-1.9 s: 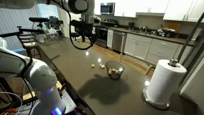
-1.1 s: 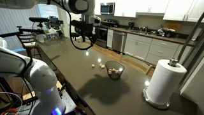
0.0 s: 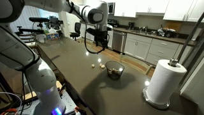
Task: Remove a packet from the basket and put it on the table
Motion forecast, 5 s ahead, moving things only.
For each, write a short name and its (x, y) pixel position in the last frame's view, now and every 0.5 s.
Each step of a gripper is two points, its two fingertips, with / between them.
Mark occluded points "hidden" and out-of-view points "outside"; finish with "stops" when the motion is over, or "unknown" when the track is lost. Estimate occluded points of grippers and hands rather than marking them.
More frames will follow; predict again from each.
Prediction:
gripper: (103, 50)/(97, 47) (109, 55)/(104, 51) (116, 58)/(111, 54) (116, 64)/(111, 59) (115, 68)/(111, 63) (115, 69)/(111, 64) (117, 69)/(113, 64) (118, 71)/(113, 66) (119, 73)/(115, 68) (121, 73)/(116, 68) (121, 73)/(116, 68)

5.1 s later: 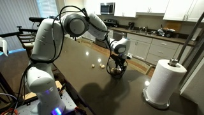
small tan wrapped packet: (119, 72) (119, 72) (119, 72) (119, 72) (119, 72) (119, 72) (119, 72) (119, 72) (119, 70) (116, 66) (113, 61)
gripper: (121, 73)/(117, 68) (121, 72)/(118, 69) (120, 70)/(120, 70) (120, 71)/(120, 70) (121, 72)/(119, 69) (121, 73)/(117, 68) (120, 72)/(117, 70) (119, 72)/(118, 70) (119, 70)/(117, 69) (116, 68)/(115, 67) (114, 63)/(113, 62)

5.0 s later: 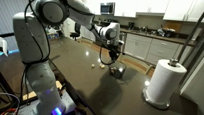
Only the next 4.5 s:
small tan wrapped packet: (113, 61) (109, 60) (105, 59) (103, 60) (102, 61) (101, 62) (101, 63) (101, 63) stops
gripper: (114, 63)/(113, 62) (110, 60)/(109, 60) (106, 59)/(105, 59) (104, 59)/(102, 58) (102, 59)/(100, 59) (101, 61)/(100, 60) (102, 62)/(101, 61) (103, 62)/(100, 61) (105, 62)/(99, 60) (105, 61)/(99, 59)

